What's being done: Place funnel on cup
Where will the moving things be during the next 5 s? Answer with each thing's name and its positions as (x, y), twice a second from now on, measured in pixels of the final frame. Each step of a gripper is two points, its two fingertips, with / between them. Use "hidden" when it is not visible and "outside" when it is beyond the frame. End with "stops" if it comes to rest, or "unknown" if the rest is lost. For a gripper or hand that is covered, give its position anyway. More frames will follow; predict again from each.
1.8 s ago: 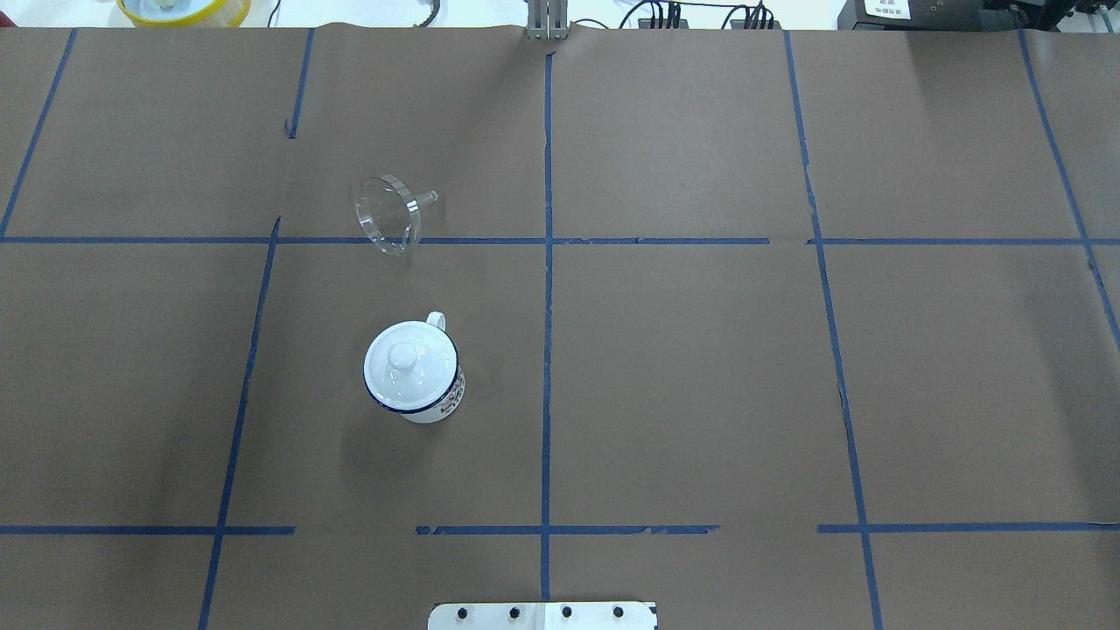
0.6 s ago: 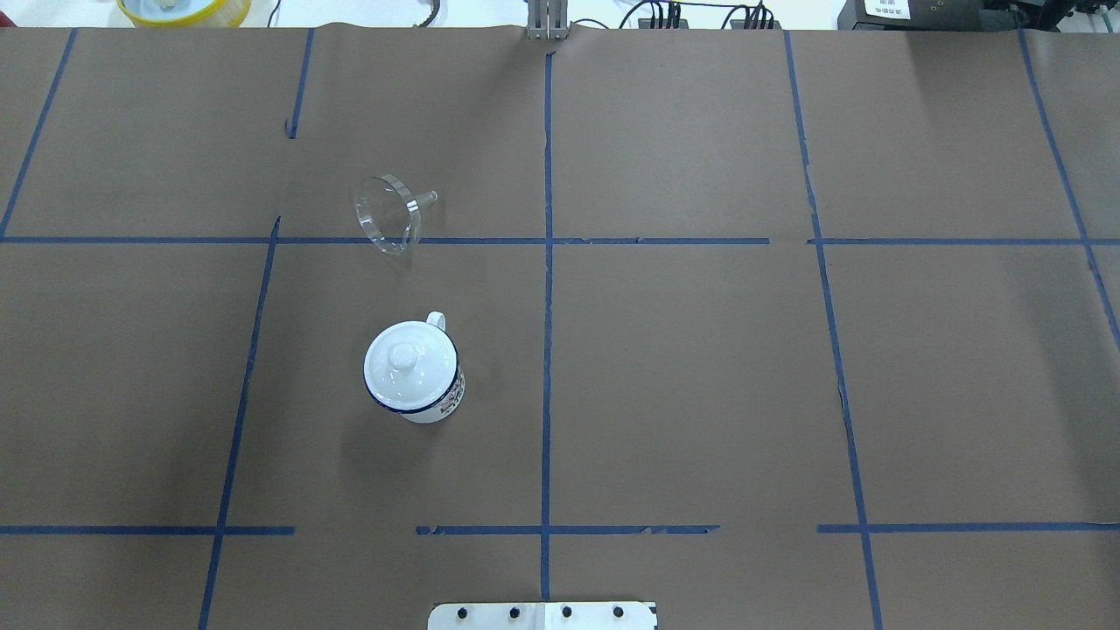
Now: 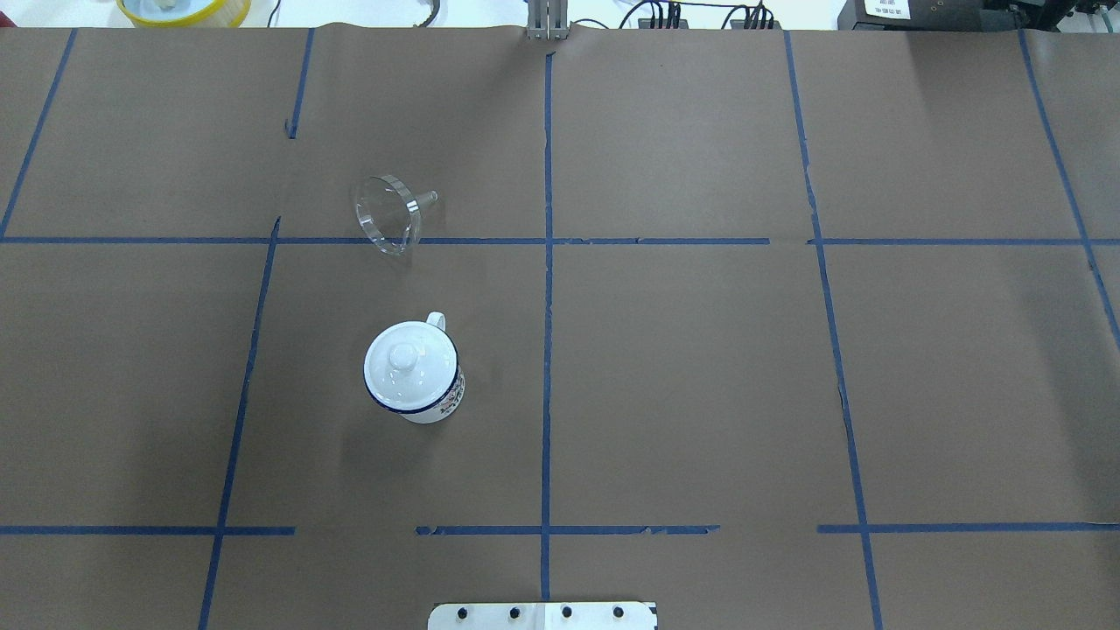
white round lid with knob: (411, 366) (411, 366) (411, 366) (411, 366) (411, 366) (411, 366) (411, 366) (411, 364) (402, 361) (343, 352) (304, 359)
robot's left gripper: outside outside/(66, 208) (225, 298)/(306, 269) (323, 357)/(401, 327) (357, 362)/(429, 335) (371, 363)/(435, 339) (374, 369)/(434, 346) (383, 370)/(428, 352) (388, 356)/(416, 346) (330, 320)/(360, 306) (273, 375)/(302, 363)

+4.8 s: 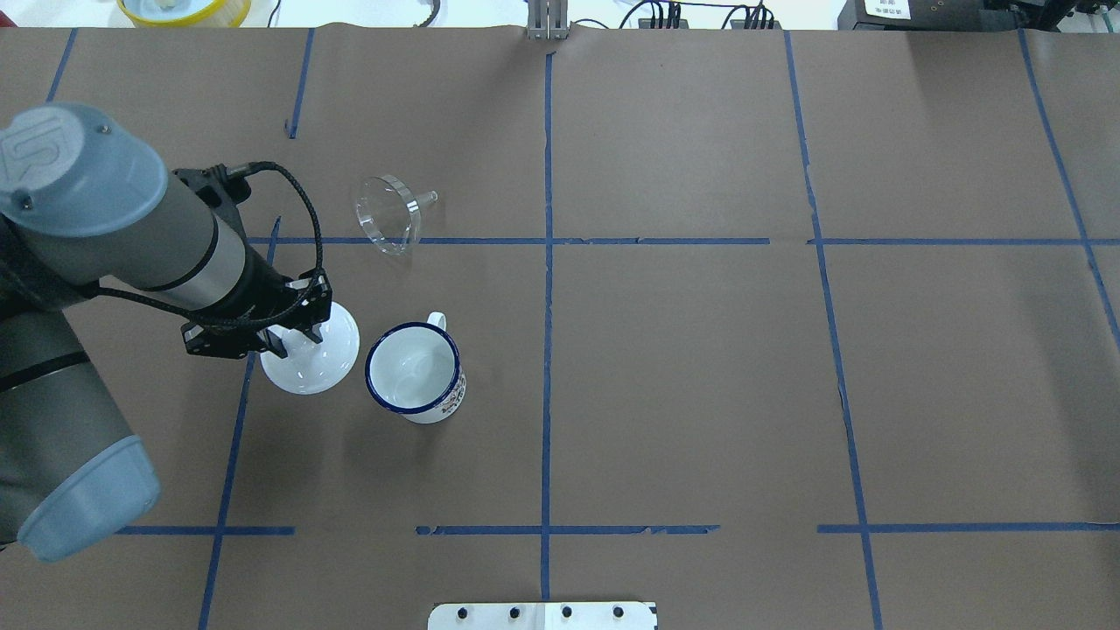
white round lid with knob: (310, 347) (296, 375) (282, 403) (290, 417) (301, 425) stops
robot's left gripper: (290, 348)/(319, 335) (272, 392)/(299, 381) (262, 405)/(289, 395) (270, 418)/(296, 408) (265, 431)/(305, 416) (232, 390)/(302, 360) (262, 278)/(309, 224) (329, 195)/(342, 128) (366, 187)/(368, 120) (374, 199)/(374, 136) (383, 204)/(383, 150)

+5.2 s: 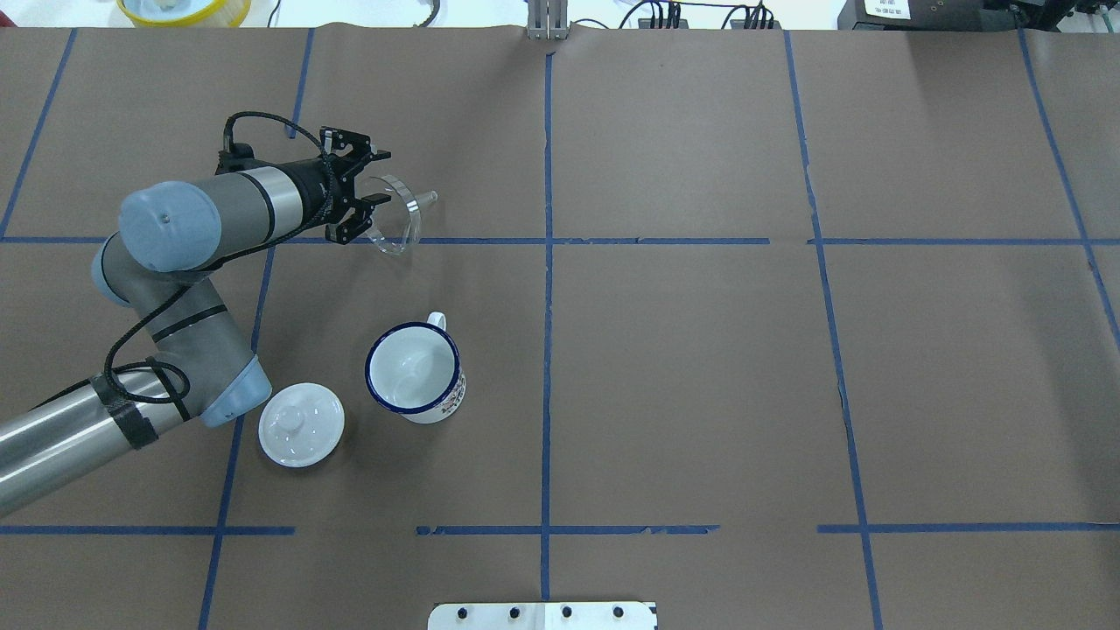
clear funnel: (392, 214) (392, 214) (395, 204) (395, 200) (383, 223) (369, 275) (386, 315) (403, 347) (409, 361) stops
robot's left gripper: (387, 197)/(387, 155) (391, 197)/(392, 167) (396, 184)/(396, 177) (396, 148)/(396, 144) (399, 170)/(400, 166) (389, 234)/(391, 231) (410, 277)/(413, 274) (434, 334)/(437, 331) stops

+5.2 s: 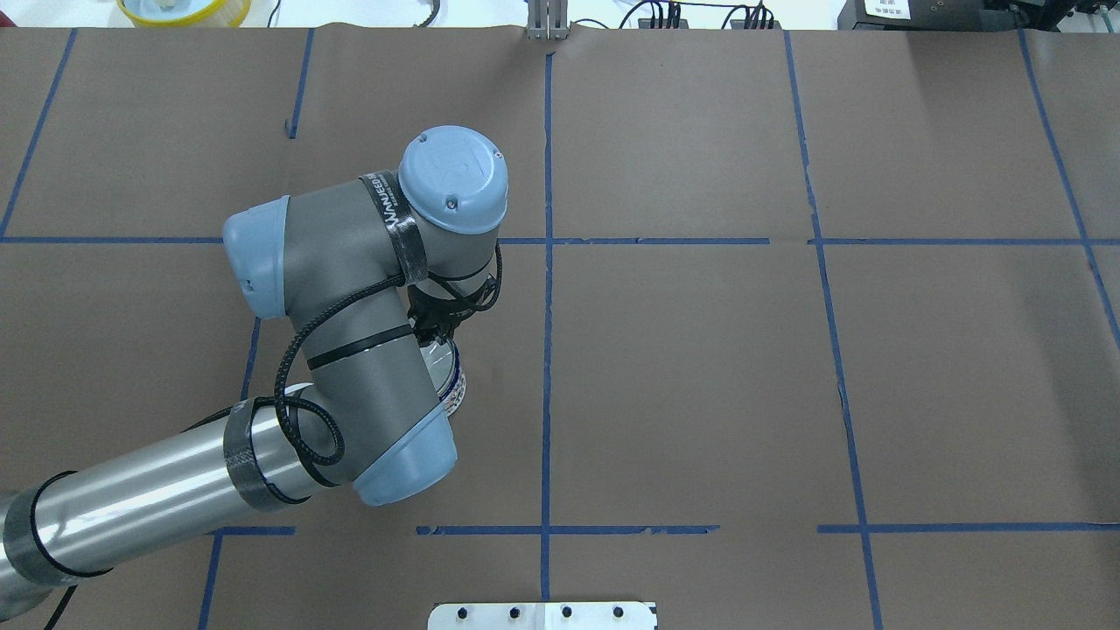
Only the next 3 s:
robot's left gripper: (440, 339)/(444, 336) (424, 349)/(456, 326) (349, 309)/(420, 275) (156, 227)/(243, 209) outside/(21, 175) outside outside

